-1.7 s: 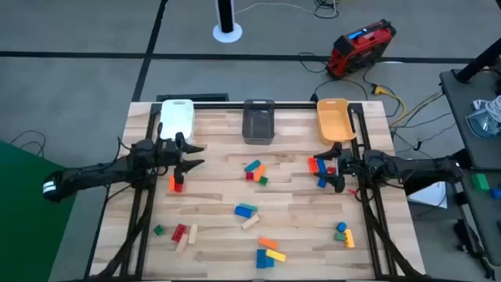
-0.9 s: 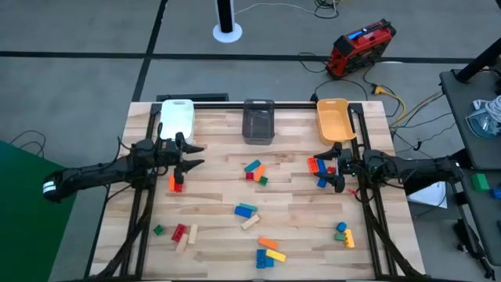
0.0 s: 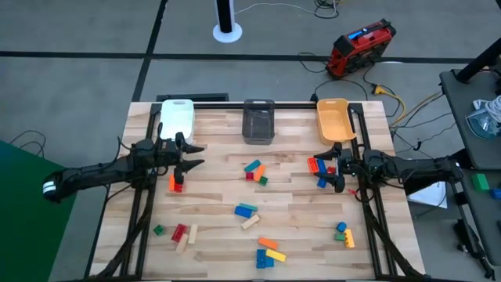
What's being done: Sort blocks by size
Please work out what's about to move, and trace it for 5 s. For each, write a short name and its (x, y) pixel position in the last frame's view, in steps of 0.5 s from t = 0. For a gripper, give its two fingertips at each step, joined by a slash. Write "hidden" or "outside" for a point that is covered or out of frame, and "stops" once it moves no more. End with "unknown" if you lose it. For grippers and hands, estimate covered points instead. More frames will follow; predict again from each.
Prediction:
left gripper: (205, 149)/(205, 161) (205, 149)/(205, 161) (205, 149)/(204, 160) (204, 146)/(202, 154) (204, 138)/(202, 145) (208, 151)/(207, 154) (206, 168)/(205, 171) (199, 174)/(196, 175) (191, 176)/(186, 177) (184, 178)/(178, 178) (182, 178)/(177, 178)
right gripper: (313, 157)/(314, 174) (313, 157)/(314, 174) (313, 157)/(314, 174) (314, 154)/(315, 170) (318, 142)/(319, 154) (318, 133)/(314, 142) (313, 128)/(304, 138) (308, 127)/(298, 138) (304, 127)/(293, 138) stops

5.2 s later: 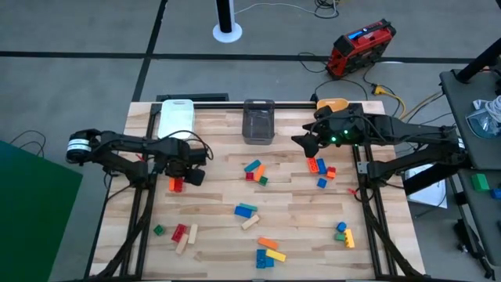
red rectangular block: (179, 184) (181, 198) (182, 199) (182, 199) (182, 199) hidden hidden (190, 129) (178, 124) (178, 126) (181, 131)
left gripper: (181, 179)/(176, 179) (182, 179)/(175, 177) (188, 197)/(172, 194) (189, 200)/(174, 198) (187, 200)/(177, 200) (189, 199)/(180, 198) (192, 193)/(184, 192) (194, 138)/(186, 141) (182, 120)/(174, 124) stops

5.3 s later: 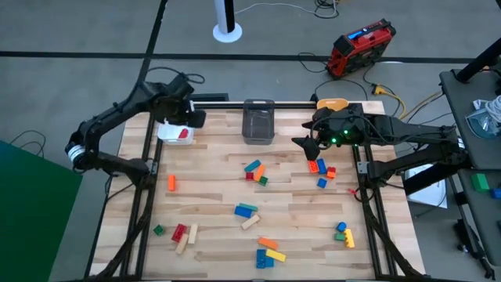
left gripper: (186, 121)/(170, 123) (193, 145)/(175, 142) (200, 164)/(183, 158) (193, 164)/(177, 158) (178, 155)/(163, 150) (172, 151)/(157, 146) (172, 152)/(157, 146) stops
right gripper: (301, 125)/(291, 139) (301, 125)/(291, 139) (297, 122)/(286, 137) (281, 128)/(272, 142) (269, 146)/(263, 157) (266, 161)/(261, 172) (264, 172)/(259, 184) (265, 175)/(260, 184) (269, 172)/(264, 180) (267, 151)/(263, 158) (261, 119)/(258, 125)

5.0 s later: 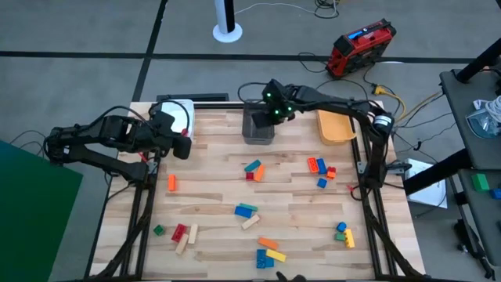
orange rectangular block: (171, 183) (171, 183) (171, 183) (171, 183) (171, 183) (171, 183) (171, 183) (175, 183) (178, 184) (182, 181) (191, 163)
left gripper: (175, 154)/(160, 148) (175, 154)/(160, 148) (188, 160)/(172, 154) (200, 166)/(183, 161) (192, 171)/(174, 168) (181, 176)/(164, 175) (180, 180)/(163, 179) (182, 181)/(168, 181) (184, 182)/(172, 182) (187, 179)/(178, 180) (195, 161)/(186, 162)
right gripper: (261, 119)/(258, 125) (258, 113)/(253, 123) (273, 110)/(267, 122) (287, 108)/(281, 120) (297, 108)/(289, 121) (297, 113)/(289, 125) (296, 114)/(288, 126) (296, 114)/(288, 127) (296, 115)/(289, 127) (296, 113)/(289, 125) (295, 102)/(287, 114)

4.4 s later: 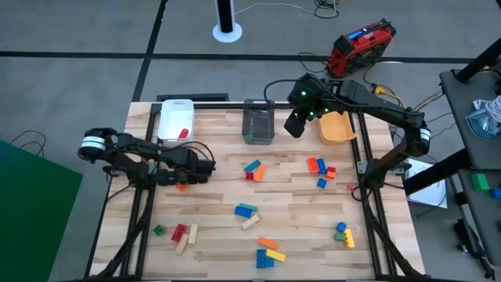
orange rectangular block: (181, 184) (189, 166) (197, 149) (194, 133) (184, 120) (179, 118) (175, 121) (175, 121) hidden hidden hidden
left gripper: (186, 183)/(176, 183) (193, 164)/(184, 165) (201, 146)/(192, 147) (199, 130)/(189, 132) (189, 116)/(180, 119) (187, 113)/(174, 117) (187, 112)/(169, 117) (196, 111)/(178, 112) (206, 127)/(189, 125) (212, 139)/(195, 135) (211, 139)/(194, 134)
right gripper: (297, 115)/(289, 128) (295, 104)/(287, 117) (294, 93)/(286, 105) (292, 85)/(283, 97) (289, 78)/(281, 89) (289, 78)/(281, 89) (290, 79)/(281, 90) (296, 97)/(287, 109) (302, 133)/(295, 145) (310, 161)/(305, 174) (321, 171)/(318, 185)

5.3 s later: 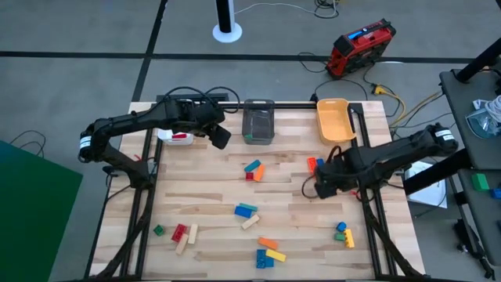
left gripper: (211, 139)/(194, 134) (211, 139)/(194, 134) (211, 139)/(194, 134) (211, 139)/(194, 134) (211, 139)/(194, 134) (211, 139)/(194, 134) (211, 139)/(194, 134) (212, 141)/(195, 136) (213, 144)/(197, 139) (208, 165)/(193, 159) (203, 190)/(189, 184)
right gripper: (328, 177)/(325, 192) (326, 176)/(323, 190) (323, 175)/(320, 188) (323, 177)/(320, 187) (323, 178)/(321, 186) (312, 169)/(309, 176) (293, 153)/(290, 160) (266, 128)/(264, 134) (254, 114)/(251, 124) (264, 112)/(259, 124) (278, 113)/(272, 125)

